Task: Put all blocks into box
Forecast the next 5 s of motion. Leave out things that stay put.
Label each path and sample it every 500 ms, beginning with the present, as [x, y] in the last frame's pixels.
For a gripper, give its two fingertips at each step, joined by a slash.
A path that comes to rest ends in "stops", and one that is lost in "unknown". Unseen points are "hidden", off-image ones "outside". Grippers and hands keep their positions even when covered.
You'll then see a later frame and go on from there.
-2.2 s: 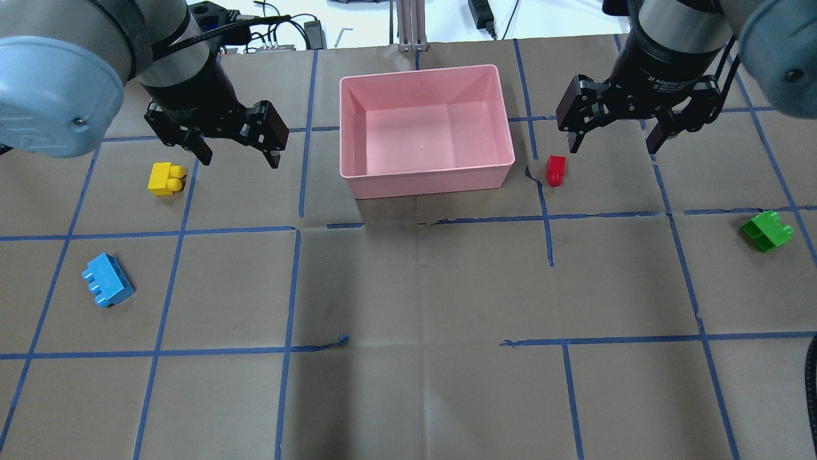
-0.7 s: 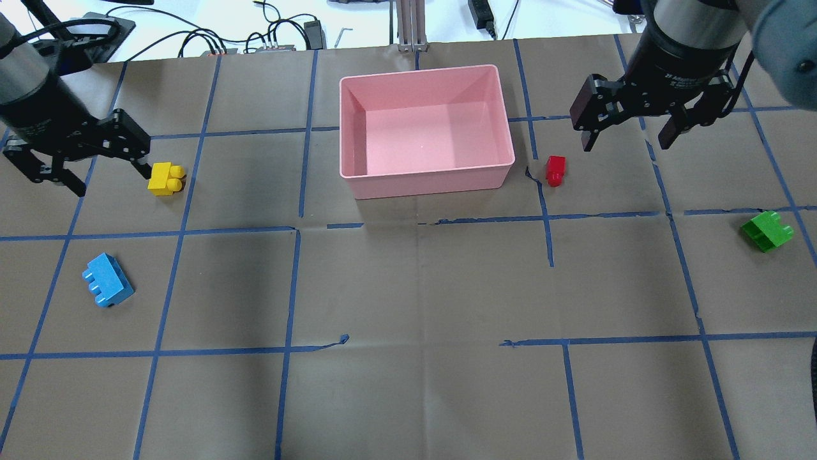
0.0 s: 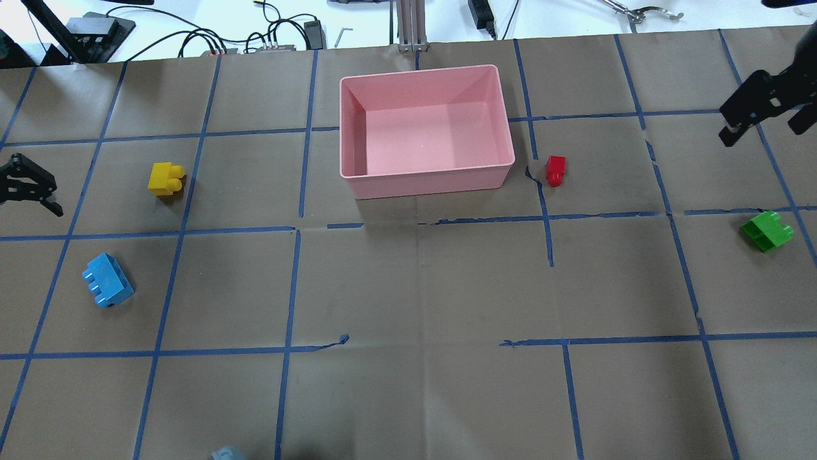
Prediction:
blue block: [107, 280] [107, 280] [107, 280] [107, 280] [107, 280] [107, 280] [107, 282] [105, 279] [102, 275] [176, 211] [222, 161]
robot's left gripper: [1, 244]/[59, 215] outside/[41, 245] [43, 286]/[90, 254] [73, 288]/[115, 257] [82, 288]/[123, 260] [87, 292]/[127, 265] [93, 293]/[128, 268] [96, 287]/[123, 268] [96, 270]/[124, 251] [159, 209]/[190, 197] [246, 146]/[277, 133]
robot's right gripper: [725, 142]/[789, 131] outside outside outside [777, 226]/[812, 205] [757, 226]/[790, 203] [751, 229]/[782, 206] [749, 234]/[780, 211] [749, 235]/[778, 215] [757, 236]/[778, 221] [768, 225]/[790, 210]

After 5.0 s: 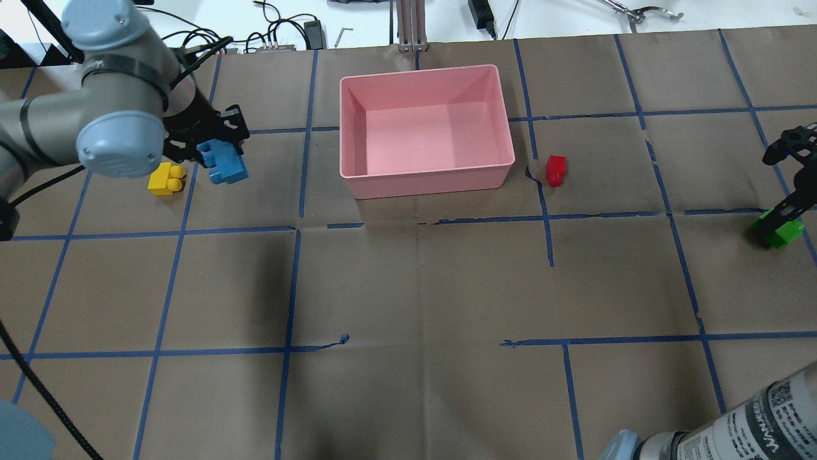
blue block: [222, 161] [341, 123] [380, 149] [384, 162] stops
green block: [780, 229] [794, 199] [751, 158] [687, 135] [614, 116] [530, 118] [455, 138] [437, 152] [429, 153] stops
robot's left gripper: [246, 146]/[277, 133] [337, 129]/[362, 111] [366, 149]/[391, 130] [362, 147]/[398, 122] [322, 128]/[363, 106] [249, 149]/[293, 132] [194, 164]/[239, 157] [164, 167]/[206, 165] [149, 172]/[189, 174] [137, 167]/[177, 171] [148, 171]/[187, 174]
robot's right gripper: [768, 225]/[790, 210] [772, 189]/[800, 178] [727, 155]/[758, 148] [669, 137]/[703, 131] [583, 113]/[618, 109] [491, 114]/[523, 114] [437, 133]/[468, 136] [429, 108]/[475, 111] [492, 78]/[542, 73] [557, 95]/[605, 91] [552, 140]/[599, 138]

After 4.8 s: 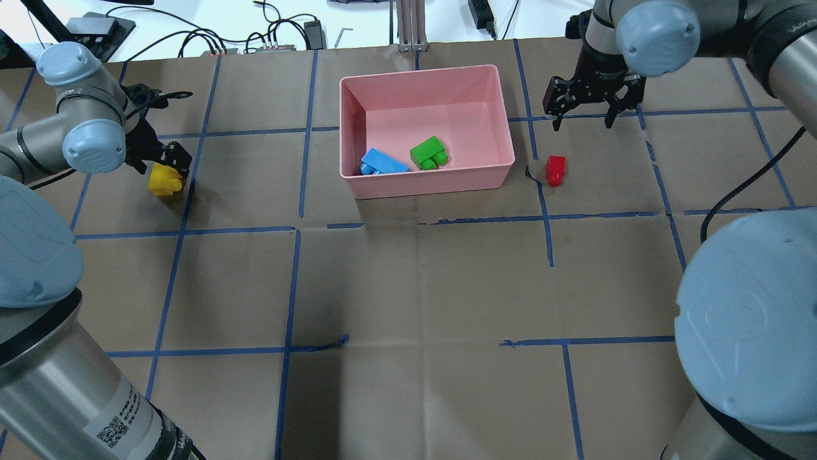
yellow block: [166, 179] [166, 179] [163, 178] [178, 168] [229, 138] [316, 122] [373, 123] [393, 134] [383, 132] stops
red block: [555, 170] [555, 170] [555, 170] [556, 170] [558, 171] [559, 169] [562, 160] [574, 128] [566, 112] [531, 105] [484, 102]
robot's left gripper: [145, 170]/[184, 173] [150, 174]/[188, 177] [158, 179]/[187, 182] [161, 171]/[187, 173] [223, 137]/[250, 142] [319, 119]/[348, 119] [378, 134]/[406, 128] [370, 135]/[414, 126] [325, 115]/[373, 108] [273, 113]/[330, 107] [224, 142]/[286, 137]
robot's right gripper: [557, 128]/[604, 126] [541, 154]/[586, 155] [534, 176]/[576, 178] [539, 182]/[572, 183] [545, 174]/[567, 175] [549, 173]/[565, 174] [561, 144]/[578, 144] [581, 120]/[600, 119] [571, 113]/[591, 113] [490, 109]/[509, 110] [437, 118]/[454, 120]

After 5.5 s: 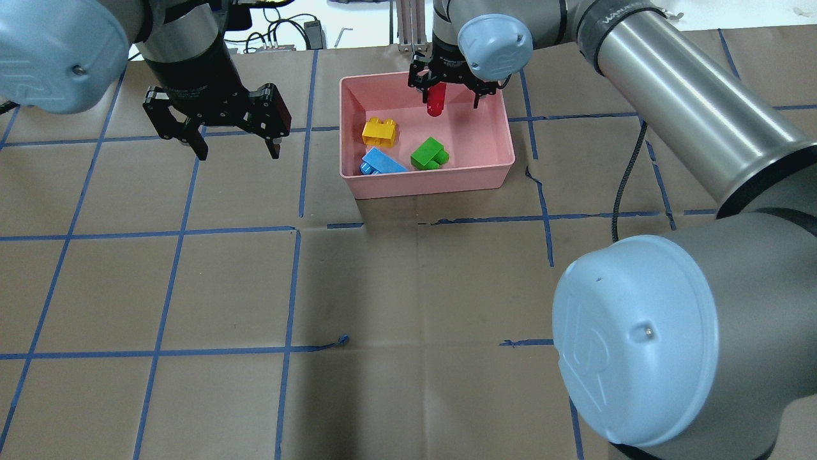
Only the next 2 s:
red block: [437, 98] [450, 118] [454, 124] stops
robot's right gripper: [429, 101]/[475, 106] [454, 92]/[503, 94] [505, 92]/[562, 90] [558, 144]/[626, 141] [575, 174]/[646, 173]

